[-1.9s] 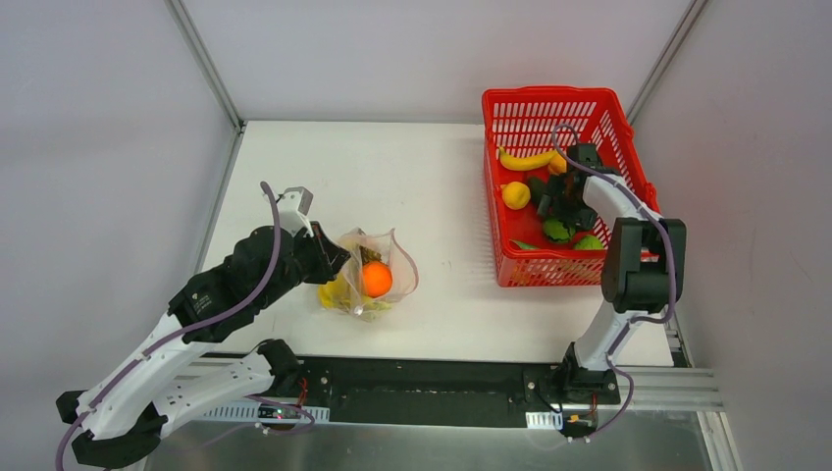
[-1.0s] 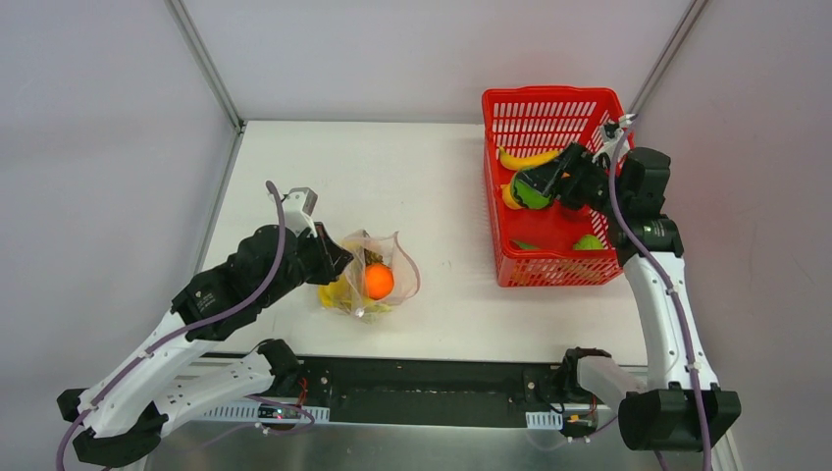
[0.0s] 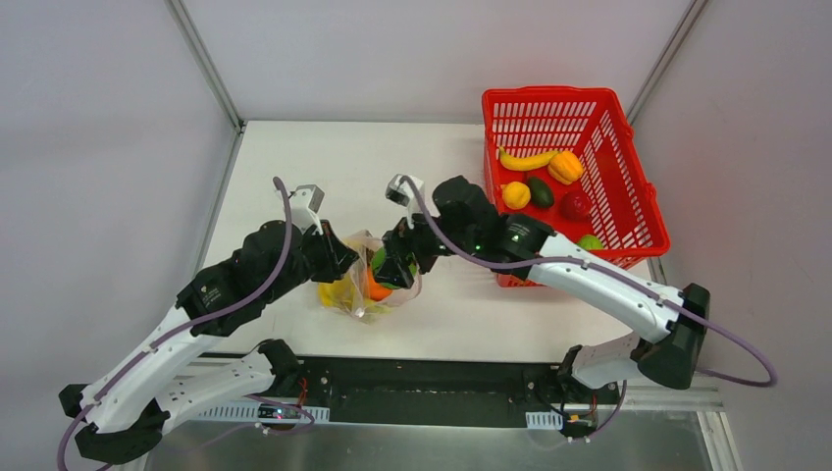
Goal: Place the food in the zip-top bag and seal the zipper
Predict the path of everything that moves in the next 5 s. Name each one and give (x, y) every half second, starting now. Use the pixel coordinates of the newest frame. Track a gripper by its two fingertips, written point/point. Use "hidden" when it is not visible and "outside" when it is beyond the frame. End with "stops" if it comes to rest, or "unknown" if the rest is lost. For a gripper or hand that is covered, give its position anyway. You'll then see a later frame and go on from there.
clear zip-top bag: (368, 277) (356, 277) (346, 275) (342, 273) (344, 274) (343, 259) (336, 254) (345, 252) (337, 263) (345, 257) (358, 251)
green toy watermelon: (393, 267) (383, 272) (373, 272) (368, 269) (369, 268) (346, 266) (328, 261) (336, 257) (341, 255) (353, 243) (370, 240)
orange fruit: (377, 284) (364, 280) (354, 276) (351, 273) (351, 272) (361, 271) (349, 258) (353, 251) (335, 271) (332, 272) (347, 271)
yellow banana bunch: (346, 295) (337, 295) (327, 298) (324, 301) (324, 301) (354, 291) (355, 284) (364, 278) (336, 299) (334, 295) (364, 287)
robot's left gripper: (357, 252)/(357, 252) (348, 246)/(348, 246) (331, 245)/(331, 245) (328, 245)/(328, 245) (327, 245)/(327, 245) (297, 238)/(297, 238) (308, 249)/(308, 249) (308, 248)/(308, 248) (315, 242)/(315, 242) (334, 230)/(334, 230) (317, 235)/(317, 235)
robot's right gripper: (377, 276)/(395, 250) (352, 273)/(373, 240) (347, 270)/(370, 234) (387, 234)/(410, 220) (393, 250)/(393, 250) (360, 222)/(360, 222) (359, 217)/(359, 217) (371, 215)/(371, 215) (354, 215)/(354, 215) (385, 222)/(385, 222) (390, 211)/(390, 211)

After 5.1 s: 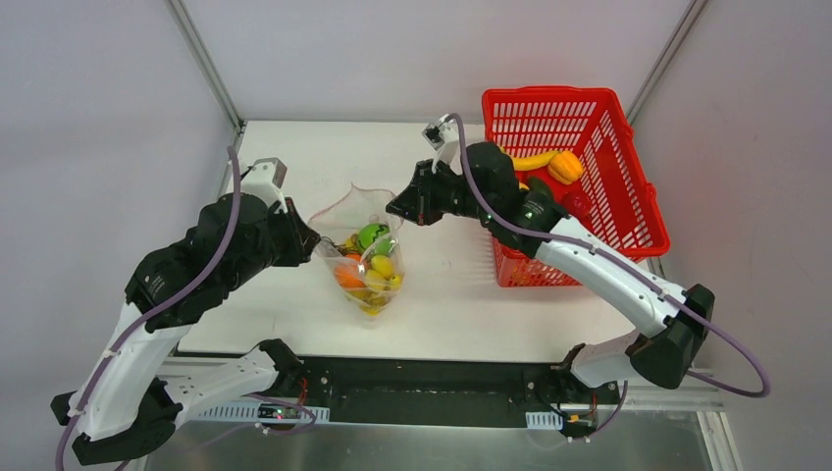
clear zip-top bag: (361, 250) (355, 258) (348, 267) (346, 271) (347, 271) (348, 274) stops
green toy watermelon: (374, 241) (366, 250) (357, 260) (355, 264) (356, 265) (358, 266) (360, 268) stops
orange fruit: (351, 272) (342, 277) (334, 283) (330, 286) (332, 286) (335, 286) stops
yellow banana bunch: (373, 286) (353, 295) (333, 303) stops
robot's left gripper: (318, 235)/(318, 235) (328, 236)/(328, 236) (341, 237)/(341, 237) (344, 238)/(344, 238) (347, 239)/(347, 239) (348, 242)/(348, 242) (351, 248)/(351, 248) stops
robot's right gripper: (387, 208)/(387, 208) (390, 218)/(414, 209) (541, 140)/(578, 148) (534, 180)/(565, 192) (535, 210)/(564, 220) (538, 235)/(565, 246) (533, 256)/(558, 264) (532, 265)/(552, 271) (538, 264)/(540, 264) (531, 249)/(555, 257) (532, 252)/(554, 261)

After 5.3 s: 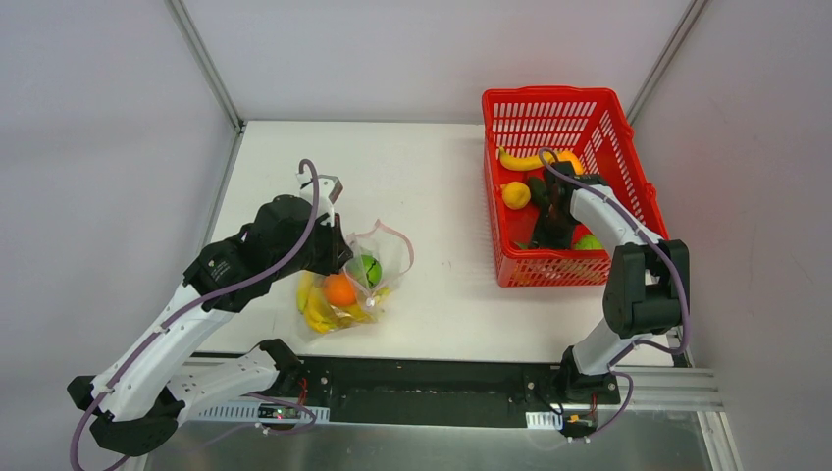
white garlic bulb: hidden (544, 251) (545, 251) hidden hidden hidden (533, 241) (534, 240) (538, 223) (534, 194) (494, 194)
robot's right gripper: (533, 259)/(545, 264) (530, 262)/(548, 268) (538, 243)/(558, 250) (539, 266)/(557, 271) (539, 266)/(555, 270) (538, 263)/(547, 265) (529, 252)/(545, 258) (533, 255)/(543, 258) (537, 240)/(540, 241) (546, 205)/(550, 207) (476, 205)/(478, 205)

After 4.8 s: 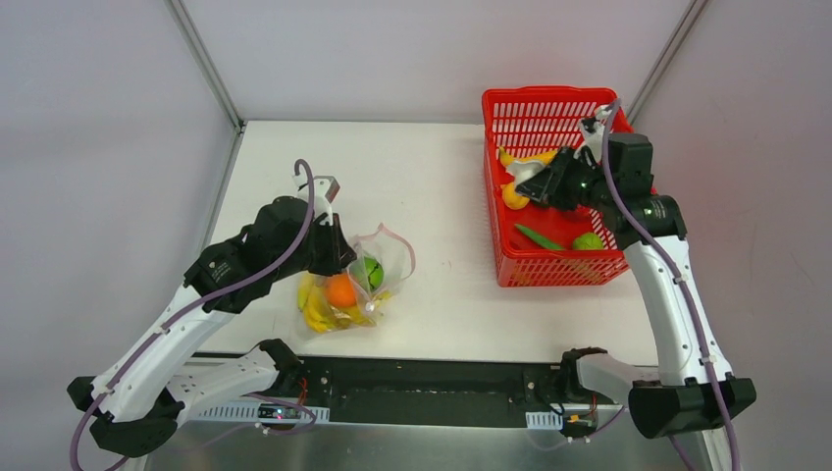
clear zip-top bag: (355, 278) (362, 277) (373, 277) (376, 271) (378, 265) (381, 259) (362, 248) (356, 262) (357, 268) stops
green toy watermelon: (367, 273) (373, 271) hidden (381, 258) (383, 256) (388, 254) (370, 243) (364, 255) stops
white garlic bulb: (526, 174) (430, 232) (395, 260) (390, 263) (387, 262) (383, 259) (359, 248) (368, 258) (373, 263) stops
orange fruit: (342, 290) (349, 288) (361, 286) (362, 284) (362, 283) (363, 281) (337, 270) (337, 277) stops
yellow banana bunch: (330, 307) (336, 306) (357, 307) (361, 307) (368, 305) (379, 302) (356, 289) (337, 300) stops
robot's left gripper: (356, 254)/(356, 254) (374, 249)/(374, 249) (380, 243)/(380, 243) (369, 240)/(369, 240) (367, 239)/(367, 239) (354, 239)/(354, 239) (329, 224)/(329, 224) (342, 235)/(342, 235) (348, 234)/(348, 234) stops
robot's right gripper: (518, 189)/(520, 190) (422, 247)/(425, 247) (398, 267)/(410, 261) (408, 252)/(427, 238) (411, 245)/(438, 232) (407, 241)/(407, 241) (386, 229)/(386, 229) (389, 224)/(400, 221) (542, 153)/(568, 162) (540, 182)/(568, 193) (529, 183)/(556, 193)

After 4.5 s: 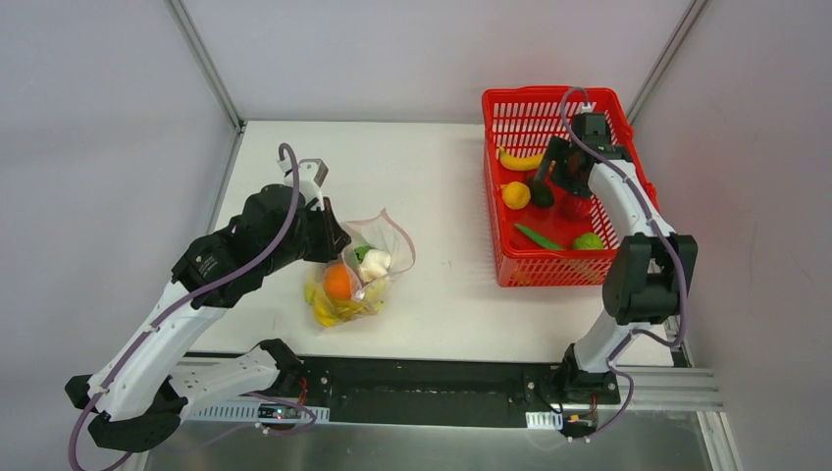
dark green avocado: (538, 191) (538, 192) (537, 189) (540, 189) (539, 189) (539, 189) (540, 186) (545, 178) (506, 183) (422, 246) (402, 258)
robot's left gripper: (350, 237)/(350, 237) (349, 238)/(349, 238) (350, 238)/(350, 238) (351, 239)/(351, 239) (351, 239)/(351, 239) (351, 239)/(351, 239) (353, 240)/(353, 240) (354, 240)/(354, 240) (358, 241)/(358, 241) (364, 242)/(364, 242) (367, 244)/(367, 244)
robot's right gripper: (540, 180)/(569, 191) (528, 186)/(555, 196) (527, 196)/(551, 204) (533, 196)/(542, 199) (537, 196)/(544, 199) (530, 178)/(555, 191) (531, 185)/(548, 194) (536, 172)/(553, 182) (491, 186)/(504, 190) (412, 258)/(422, 247) (380, 276)/(393, 258)

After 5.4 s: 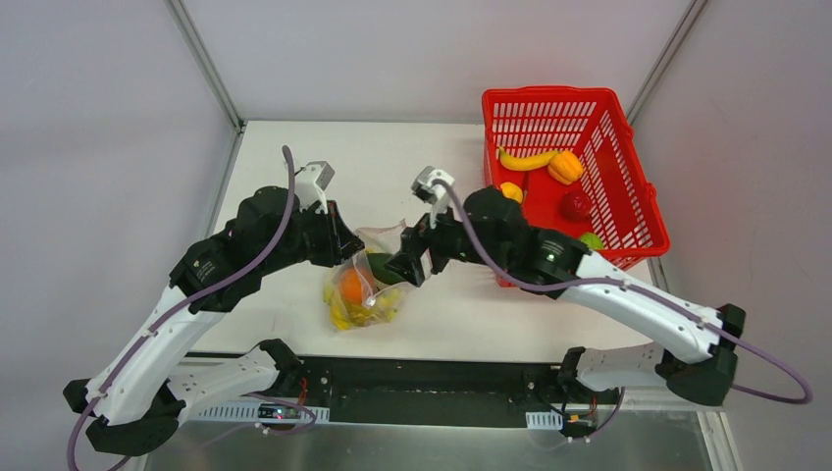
clear zip-top bag: (372, 275) (373, 276) (377, 268) (392, 275) (418, 305) (438, 318) (437, 315) (427, 317) (417, 319) (412, 320) (406, 321)
green toy watermelon: hidden hidden hidden hidden (408, 298) (415, 324) (413, 325) (404, 324) (396, 325) (389, 327) (383, 327)
white garlic bulb: hidden hidden (391, 258) (406, 265) (410, 294) (421, 301) (420, 302) (411, 303) (402, 306) (396, 307) (390, 308)
dark green avocado: (387, 268) (390, 268) (373, 263) (384, 284) (411, 311) (447, 306) (445, 309) (438, 310) (429, 312) (422, 312) (417, 314)
orange fruit: (356, 286) (358, 286) (352, 282) (388, 296) (421, 330) (454, 337) (451, 340) (442, 341) (433, 342) (428, 342) (422, 344)
yellow banana bunch: (354, 307) (354, 307) (366, 303) (413, 304) (422, 339) (428, 363) (425, 364) (413, 364) (407, 367) (402, 368) (396, 368)
robot's left gripper: (364, 243)/(364, 243) (364, 244)/(364, 244) (329, 235)/(366, 243) (264, 232)/(303, 248) (323, 244)/(353, 271) (389, 255)/(405, 287) (406, 260)/(412, 270) (393, 271)/(393, 271) (383, 276)/(383, 276) (375, 277)/(375, 277) (370, 279)/(370, 279)
robot's right gripper: (385, 263)/(406, 237) (408, 251)/(424, 246) (405, 237)/(405, 237) (401, 243)/(401, 243) (429, 289)/(429, 289) (420, 272)/(420, 272) (421, 267)/(421, 267) (424, 261)/(433, 238) (474, 262)/(497, 238) (472, 283)/(491, 266) (459, 293)/(477, 276)

